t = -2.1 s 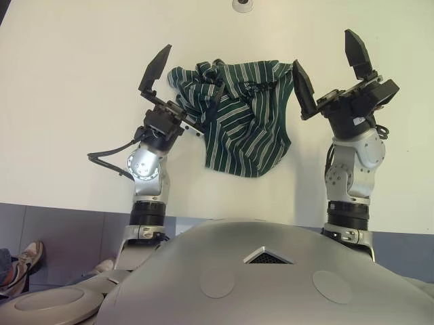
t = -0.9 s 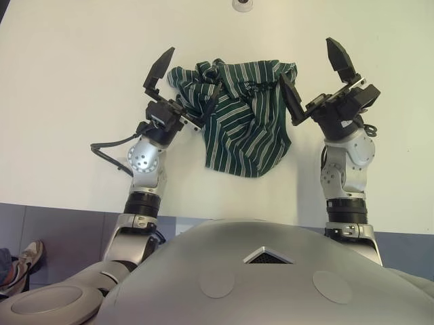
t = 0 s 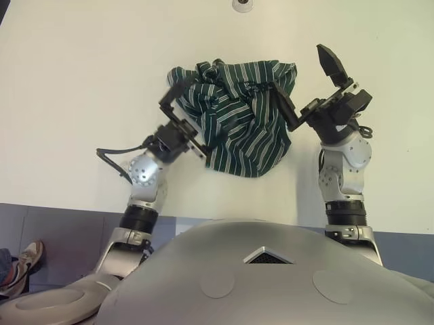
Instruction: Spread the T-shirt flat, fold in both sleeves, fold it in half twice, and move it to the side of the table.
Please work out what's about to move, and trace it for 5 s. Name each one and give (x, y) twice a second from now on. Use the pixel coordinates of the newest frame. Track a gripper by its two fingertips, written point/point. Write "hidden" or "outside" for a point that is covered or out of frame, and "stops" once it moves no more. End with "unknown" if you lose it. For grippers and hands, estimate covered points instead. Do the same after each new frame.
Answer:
green striped T-shirt: (239, 112) (237, 113) (219, 117) (187, 125) (194, 122) (203, 114) (211, 106) (213, 103) stops
left gripper: (195, 77)/(238, 121) (214, 119)/(227, 157) (181, 112)/(191, 148) (132, 92)/(145, 131) (139, 86)/(151, 124) (135, 82)/(148, 120) (132, 77)/(145, 116) (139, 89)/(151, 126) (150, 103)/(159, 139) (161, 118)/(167, 153) (158, 131)/(160, 147)
right gripper: (318, 45)/(272, 82) (332, 37)/(286, 73) (307, 47)/(268, 87) (246, 77)/(229, 120) (251, 59)/(229, 100) (305, 59)/(273, 90) (359, 58)/(316, 81) (339, 76)/(307, 103) (302, 99)/(284, 132) (264, 123)/(262, 161) (264, 123)/(265, 149)

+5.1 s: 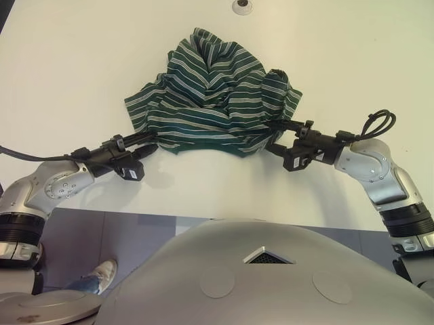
green striped T-shirt: (214, 101) (214, 100) (215, 97) (222, 109) (223, 112) (219, 75) (217, 56) (223, 78) (229, 101) (234, 67) (241, 37)
left gripper: (157, 134)/(159, 146) (159, 142)/(159, 146) (163, 132)/(165, 136) (161, 137)/(161, 142) (178, 145)/(178, 151) (183, 100)/(184, 104) (176, 76)/(178, 80) (175, 92)/(177, 97) (174, 109)/(176, 114) outside outside
right gripper: (264, 123)/(265, 146) (264, 132)/(264, 136) (274, 120)/(273, 124) (291, 133)/(290, 138) (284, 136)/(283, 141) (272, 89)/(270, 94) (273, 72)/(271, 77) (280, 92)/(278, 97) (287, 113)/(285, 118) outside outside

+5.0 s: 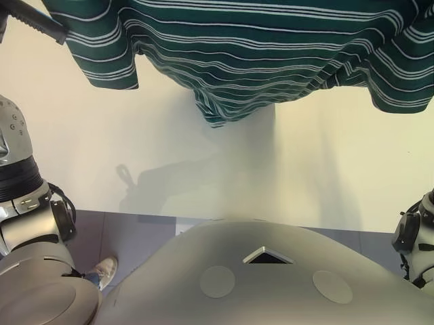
green striped T-shirt: (241, 37) (248, 17) (240, 11) (235, 9) (233, 56) (234, 85) (235, 108) (236, 122) stops
left gripper: outside outside outside outside (208, 102)/(209, 108) (203, 128)/(203, 133) (196, 161)/(197, 166) (186, 170)/(188, 181) (171, 145)/(177, 170) (163, 131)/(172, 159) (161, 124)/(169, 149)
right gripper: outside outside outside outside (279, 95)/(278, 100) (277, 129)/(277, 135) (276, 172)/(275, 177) (278, 191)/(279, 201) (286, 171)/(288, 195) (297, 153)/(297, 182) (308, 136)/(305, 163)

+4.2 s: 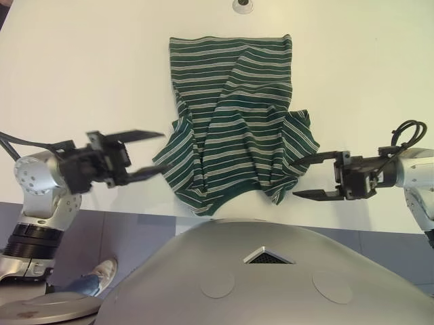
green striped T-shirt: (235, 125) (235, 122) (235, 120) (235, 117) (235, 135) (237, 137) (237, 137) (237, 131) (237, 125) (237, 120) (239, 127)
left gripper: (165, 135)/(173, 166) (163, 128)/(171, 155) (160, 121)/(168, 144) (158, 114)/(166, 133) (146, 131)/(153, 157) (125, 133)/(138, 160) (142, 93)/(161, 117) (152, 93)/(168, 115) (162, 93)/(175, 112) (172, 93)/(181, 110) (172, 102)/(181, 119)
right gripper: (290, 163)/(292, 193) (301, 146)/(300, 174) (313, 129)/(308, 156) (325, 112)/(316, 137) (320, 160)/(319, 187) (336, 129)/(327, 158) (312, 43)/(294, 69) (317, 29)/(296, 55) (322, 14)/(299, 40) (328, 0)/(301, 26) (312, 44)/(293, 70)

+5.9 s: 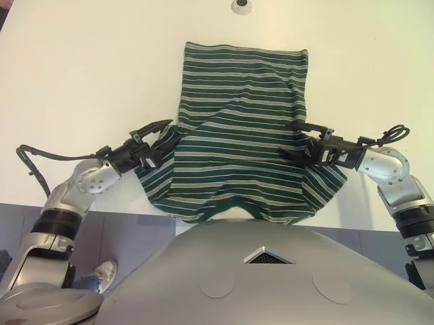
green striped T-shirt: (241, 140) (242, 140) (245, 138) (258, 128) (260, 126) stops
left gripper: (173, 120)/(182, 137) (165, 115)/(177, 136) (161, 111)/(177, 135) (174, 110)/(188, 132) (156, 104)/(173, 124) (129, 127)/(137, 144) (138, 141)/(142, 158) (157, 152)/(159, 169) (161, 155)/(163, 168) (157, 156)/(158, 162) (167, 155)/(167, 159)
right gripper: (285, 125)/(277, 151) (311, 87)/(294, 113) (330, 60)/(307, 85) (326, 65)/(308, 87) (364, 26)/(333, 47) (422, 46)/(386, 67) (427, 54)/(391, 77) (417, 56)/(383, 80) (410, 59)/(376, 84) (403, 63)/(370, 88) (393, 66)/(362, 90)

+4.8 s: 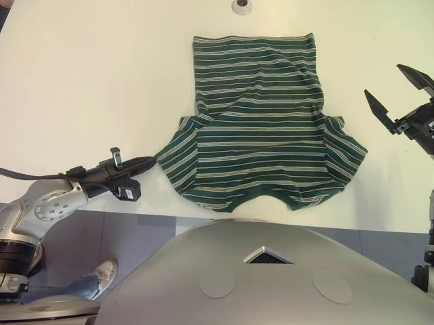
green striped T-shirt: (260, 126) (262, 125) (264, 124) (266, 123) stops
left gripper: (157, 158)/(157, 161) (182, 152)/(182, 155) (207, 146)/(207, 150) (230, 141)/(230, 144) (241, 141)/(242, 146) (245, 144)/(247, 158) (241, 127)/(245, 146) stops
right gripper: (397, 65)/(365, 89) (388, 67)/(358, 91) (380, 70)/(351, 93) (373, 71)/(345, 94) (371, 70)/(343, 93) (375, 72)/(348, 96) (390, 95)/(370, 116) (379, 113)/(366, 128) (368, 131)/(363, 140) (367, 138)/(363, 149) (368, 141)/(363, 156)

